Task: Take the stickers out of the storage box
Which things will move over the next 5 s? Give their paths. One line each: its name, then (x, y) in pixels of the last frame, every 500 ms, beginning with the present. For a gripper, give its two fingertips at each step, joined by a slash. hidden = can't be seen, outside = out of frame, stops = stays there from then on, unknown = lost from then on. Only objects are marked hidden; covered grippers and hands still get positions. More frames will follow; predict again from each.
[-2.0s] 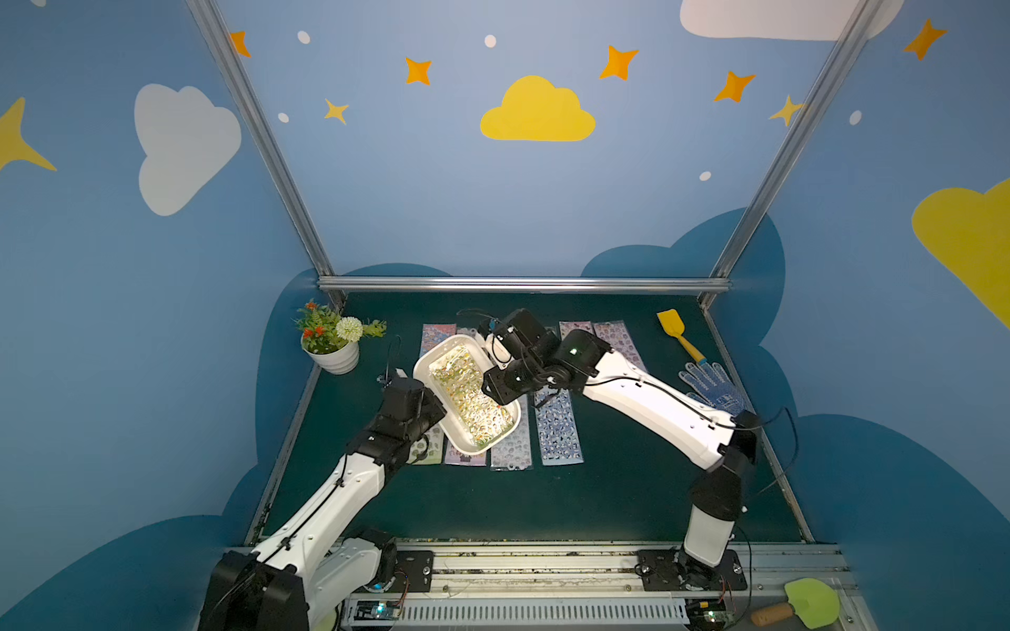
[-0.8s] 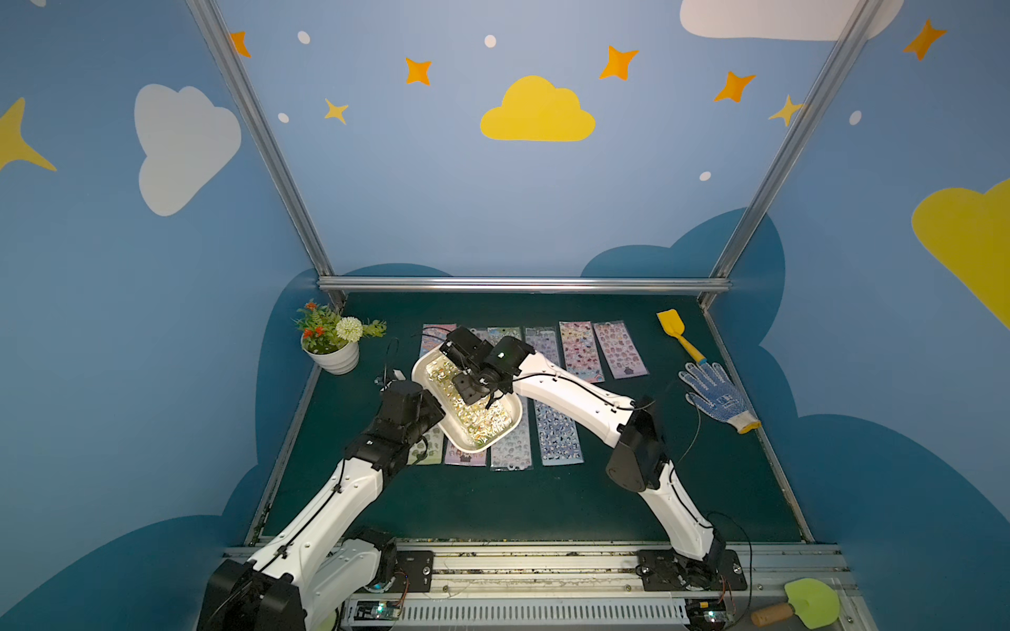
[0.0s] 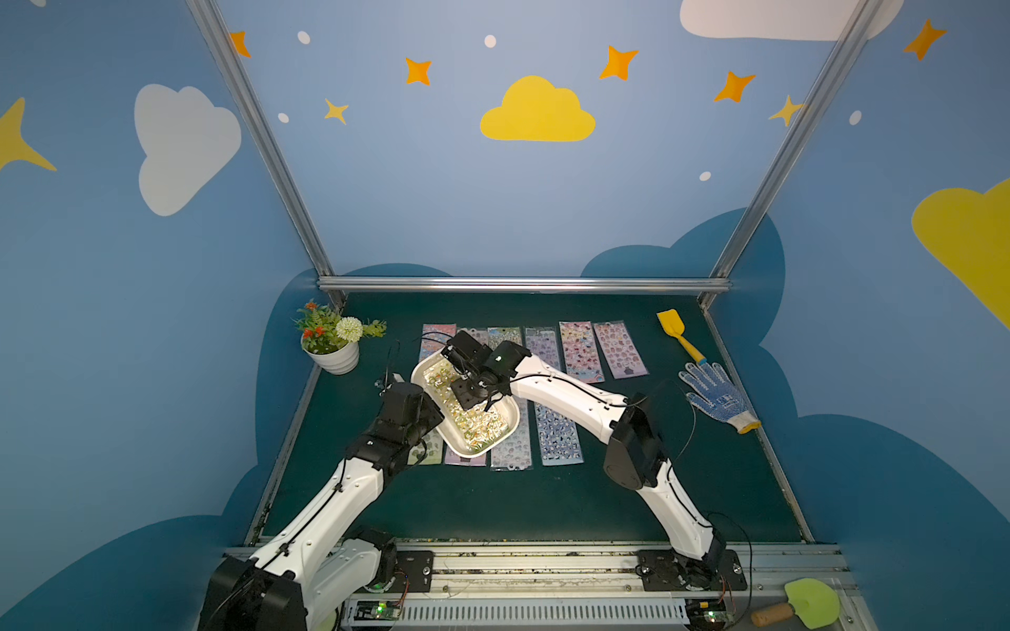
white storage box: (466, 401) (466, 400) (466, 399) (464, 399) (464, 399) (464, 398) (462, 397) (466, 399) (470, 407) (465, 421) (460, 418)
yellow sticker sheet: (469, 404) (466, 403) (462, 402) (458, 401) (456, 399) (473, 392) (510, 387) (558, 389) (585, 402) (599, 412) (597, 420)
pale green sticker sheet: hidden hidden hidden (467, 404) (467, 404) (466, 403) (464, 402) (467, 405) (471, 413) (469, 425) (465, 422)
robot's right gripper: (461, 395)/(480, 385) (462, 392)/(474, 386) (466, 390)/(471, 388) (460, 392)/(463, 390) (464, 390)/(464, 390) (479, 379)/(479, 379) (524, 375)/(524, 375) (579, 378)/(579, 378) (600, 392)/(600, 392) (608, 402)/(608, 402) (606, 405)/(606, 405)

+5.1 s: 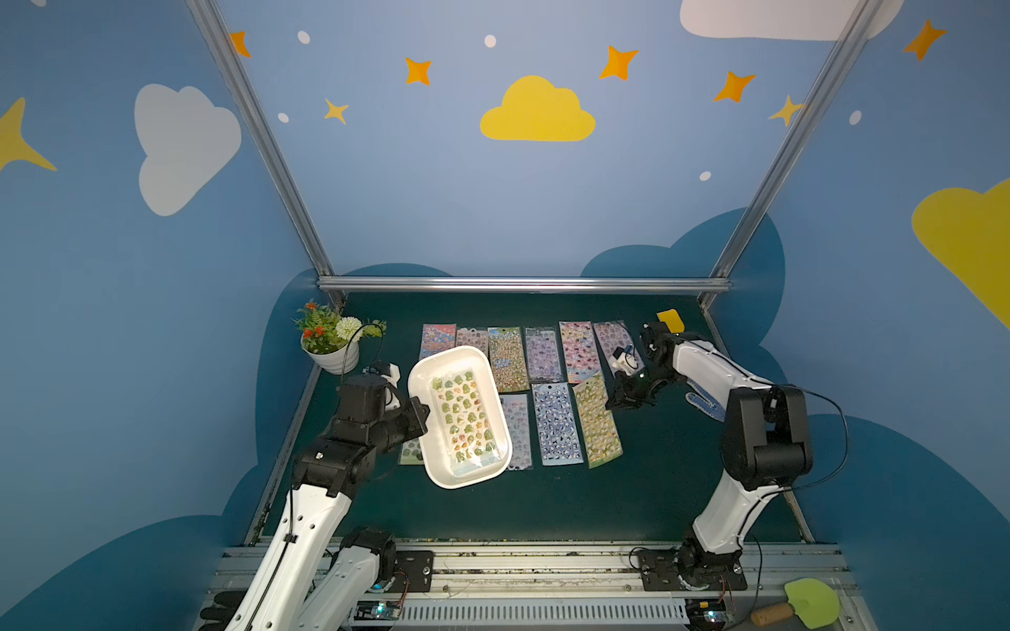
white storage box: (459, 416) (459, 416) (459, 416) (459, 416) (461, 416) (483, 411) (489, 402) (489, 394) (486, 396) stops
pale green sticker sheet: (464, 421) (464, 421) (464, 421) (463, 421) (464, 421) (483, 416) (491, 408) (491, 399) (487, 401) stops
robot's left gripper: (427, 408)/(428, 408) (427, 409)/(428, 409) (427, 409)/(428, 409) (426, 409)/(427, 409) (421, 407)/(422, 407) (451, 411)/(452, 411) (456, 401)/(456, 401) (456, 398)/(457, 398) (453, 394)/(454, 393) (451, 393)/(452, 393) (446, 399)/(447, 399)
robot's right gripper: (606, 407)/(606, 407) (605, 409)/(606, 409) (607, 412)/(609, 413) (607, 411)/(617, 414) (620, 385)/(639, 388) (604, 384)/(626, 381) (562, 387)/(584, 378) (499, 399)/(513, 391) (482, 381)/(494, 375) (476, 382)/(497, 369) (468, 387)/(487, 376)

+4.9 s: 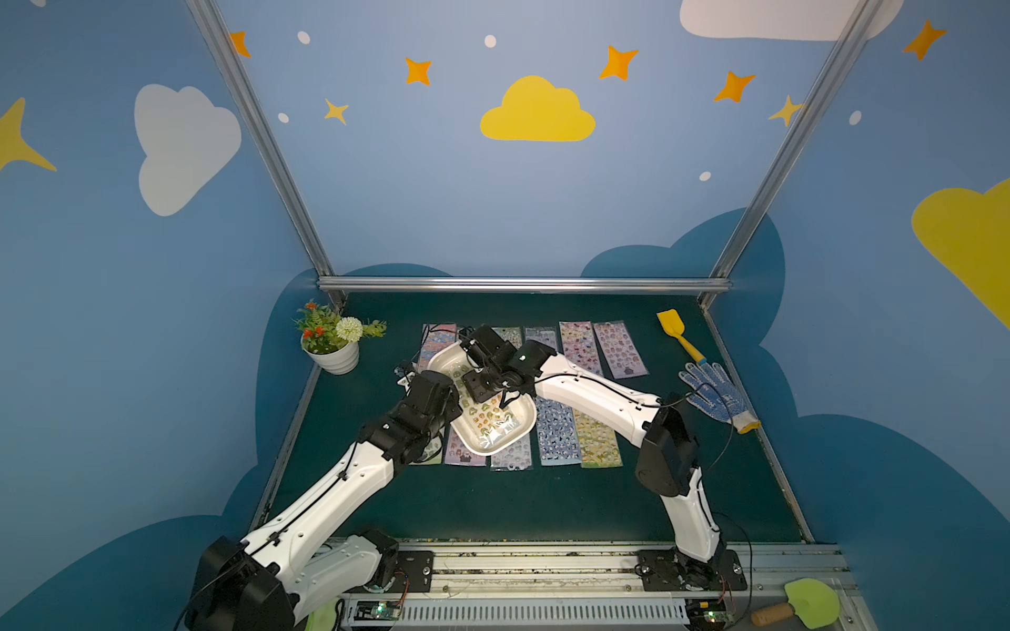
white storage box: (481, 398) (479, 395) (476, 392) (474, 391) (473, 391) (475, 391) (472, 392) (466, 393) (459, 404) (458, 421) (461, 426)
pale green sticker sheet: (481, 404) (478, 402) (475, 402) (474, 402) (475, 402) (479, 402) (490, 393) (522, 387) (573, 389) (614, 395) (627, 406)
robot's left gripper: (447, 398)/(448, 398) (443, 396)/(444, 396) (441, 394)/(442, 393) (441, 393)/(442, 393) (440, 395)/(441, 394) (441, 395)/(442, 395) (440, 394)/(441, 393) (433, 392)/(434, 392) (418, 402)/(419, 402) (424, 417)/(425, 417) (426, 419)/(427, 419)
robot's right gripper: (470, 386)/(490, 374) (467, 388)/(482, 380) (468, 390)/(478, 386) (470, 388)/(475, 386) (467, 392)/(473, 390) (473, 392)/(473, 392) (488, 381)/(488, 381) (522, 372)/(522, 372) (580, 374)/(580, 374) (620, 381)/(620, 381) (628, 391)/(628, 391)

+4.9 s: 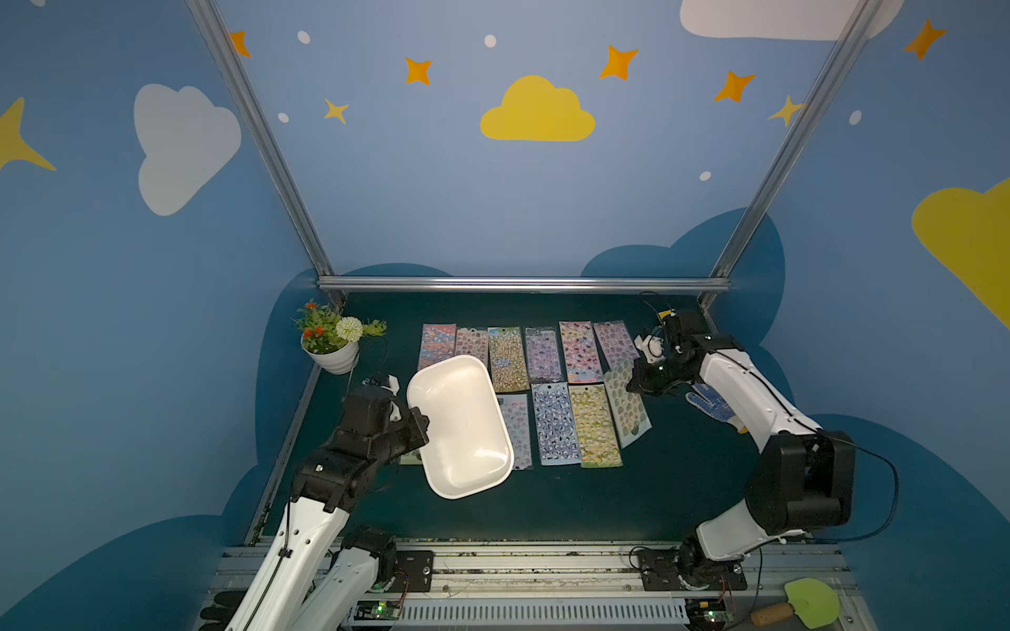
white storage box: (461, 426) (460, 426) (460, 426) (458, 425) (454, 422) (435, 416) (403, 409) (364, 413) (342, 423) (336, 434) (336, 434)
robot's left gripper: (426, 419)/(427, 419) (427, 419)/(428, 419) (427, 419)/(428, 419) (425, 419)/(426, 418) (420, 417)/(421, 417) (400, 415)/(401, 415) (368, 424)/(369, 423) (328, 442)/(328, 441) (327, 461)/(327, 460) (319, 474)/(321, 466) (306, 470)/(311, 440)
robot's right gripper: (627, 389)/(627, 389) (640, 391)/(640, 391) (636, 403)/(636, 403) (642, 407)/(647, 408) (644, 408)/(656, 411) (632, 380)/(654, 381) (574, 365)/(600, 358) (542, 397)/(562, 383) (533, 411)/(550, 398) stops

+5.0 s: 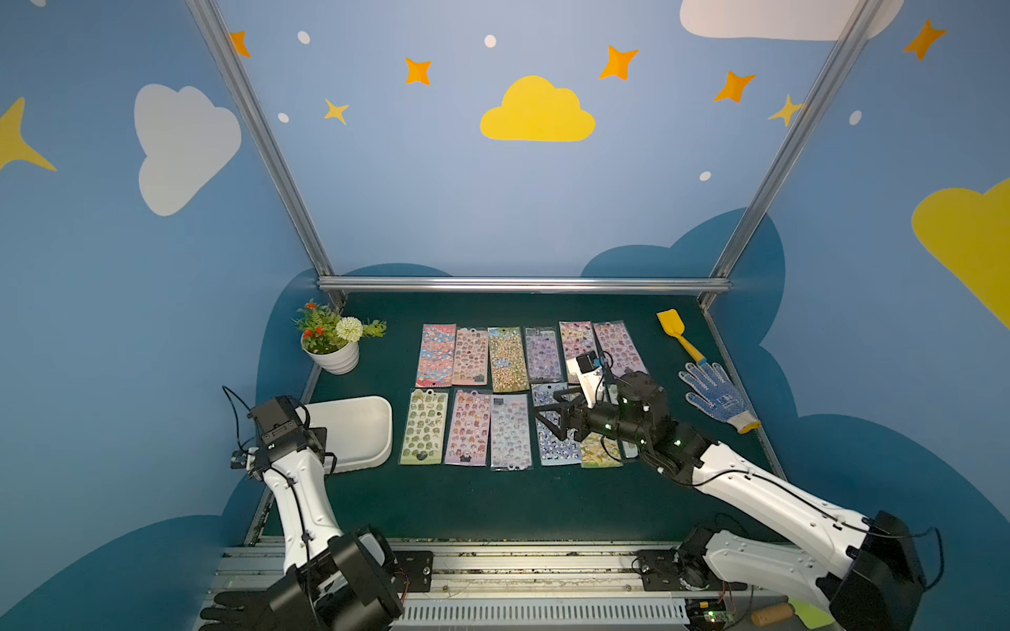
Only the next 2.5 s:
robot's left gripper: (306, 470)/(311, 440) (327, 414)/(361, 382) (380, 398)/(420, 390) (375, 388)/(412, 380) (382, 386)/(419, 382) (386, 388)/(423, 386)
robot's right gripper: (534, 410)/(553, 396) (545, 393)/(571, 382) (622, 372)/(657, 375) (650, 393)/(687, 398) (642, 386)/(677, 388) (642, 380)/(677, 381)

